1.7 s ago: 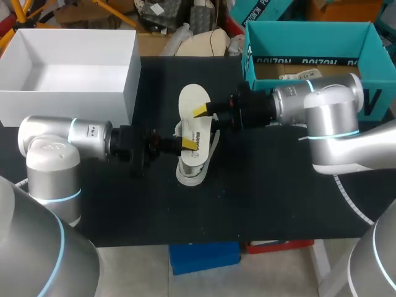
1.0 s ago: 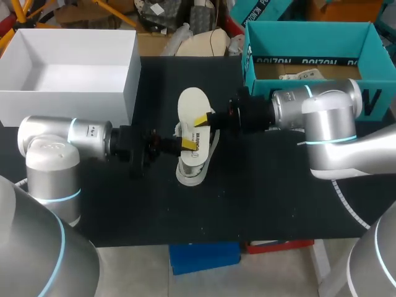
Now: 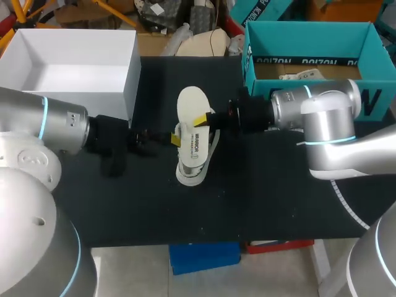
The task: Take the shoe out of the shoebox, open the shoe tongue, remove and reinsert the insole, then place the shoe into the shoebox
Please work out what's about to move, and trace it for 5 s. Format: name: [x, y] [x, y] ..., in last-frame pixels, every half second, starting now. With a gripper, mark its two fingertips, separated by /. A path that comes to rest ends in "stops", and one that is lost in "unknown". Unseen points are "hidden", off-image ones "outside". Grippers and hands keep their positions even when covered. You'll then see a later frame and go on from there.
robot's left gripper: [180, 145]/[163, 154] [178, 143]/[152, 148] [193, 135]/[162, 143] [197, 132]/[163, 137] [209, 132]/[174, 138] [209, 132]/[173, 136] [213, 133]/[176, 137] [211, 119]/[175, 123] [207, 88]/[173, 92] [200, 71]/[168, 77] [208, 61]/[176, 66]

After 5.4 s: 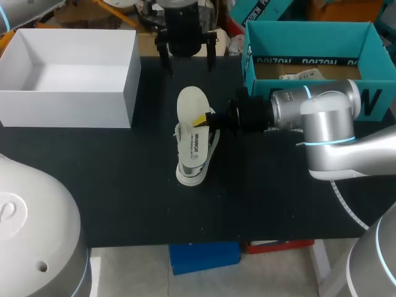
robot's left gripper: [209, 71]/[176, 75] [207, 109]/[172, 113] [209, 127]/[174, 133] [193, 127]/[162, 137] [185, 126]/[160, 141] [178, 127]/[161, 145] [170, 131]/[163, 151] [170, 134]/[170, 152] [185, 136]/[184, 143] [192, 134]/[192, 138] [196, 134]/[196, 136]

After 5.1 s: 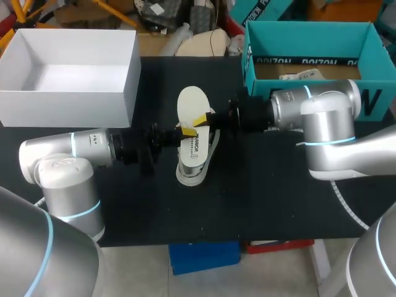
white insole: [194, 126] [196, 137] [189, 152] [185, 153] [180, 163] [178, 170] [169, 174] [174, 169] [180, 161] [186, 151] [189, 147]
robot's left gripper: [196, 134]/[196, 136] [196, 144]/[196, 146] [186, 159]/[185, 160] [183, 162]/[183, 163] [178, 167]/[177, 169] [178, 176]/[176, 178] [165, 180]/[164, 181] [169, 175]/[167, 176] [178, 166]/[177, 167] [184, 156]/[183, 157] [190, 152]/[189, 153]
robot's right gripper: [192, 125]/[193, 126] [198, 122]/[201, 133] [213, 123]/[220, 140] [217, 127]/[225, 141] [230, 143]/[246, 155] [251, 155]/[269, 168] [258, 157]/[276, 170] stops

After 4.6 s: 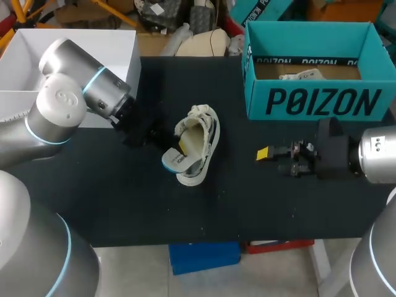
white insole: [187, 150] [189, 148] [189, 150] [188, 150] [190, 147] [191, 145] stops
robot's left gripper: [186, 154]/[184, 156] [191, 152]/[189, 153] [187, 156]/[180, 163] [181, 160]/[175, 165] [180, 160]/[179, 162] [184, 154]/[183, 155] [187, 155]/[186, 156] [192, 162]/[191, 162] [192, 151]/[183, 155] [191, 152]/[181, 156] [180, 158]/[180, 158]

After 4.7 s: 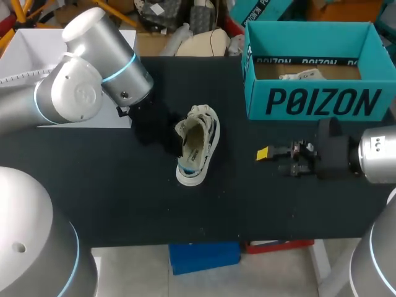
robot's left gripper: [184, 155]/[182, 156] [179, 162]/[179, 162] [183, 163]/[183, 163] [185, 164]/[185, 164] [194, 157]/[194, 157] [196, 165]/[196, 165] [197, 174]/[197, 174] [198, 167]/[198, 167] [191, 164]/[191, 164] [189, 164]/[189, 164] [193, 173]/[193, 173]

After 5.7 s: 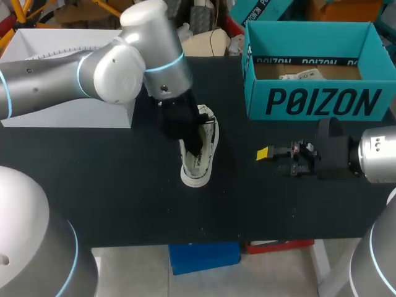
robot's left gripper: [201, 156]/[201, 156] [187, 125]/[187, 125] [186, 112]/[186, 112] [193, 114]/[193, 114] [198, 126]/[198, 126] [199, 137]/[199, 137] [193, 127]/[193, 127] [182, 122]/[176, 127] [172, 112]/[152, 135] [168, 110]/[151, 136] [143, 106]/[127, 133]

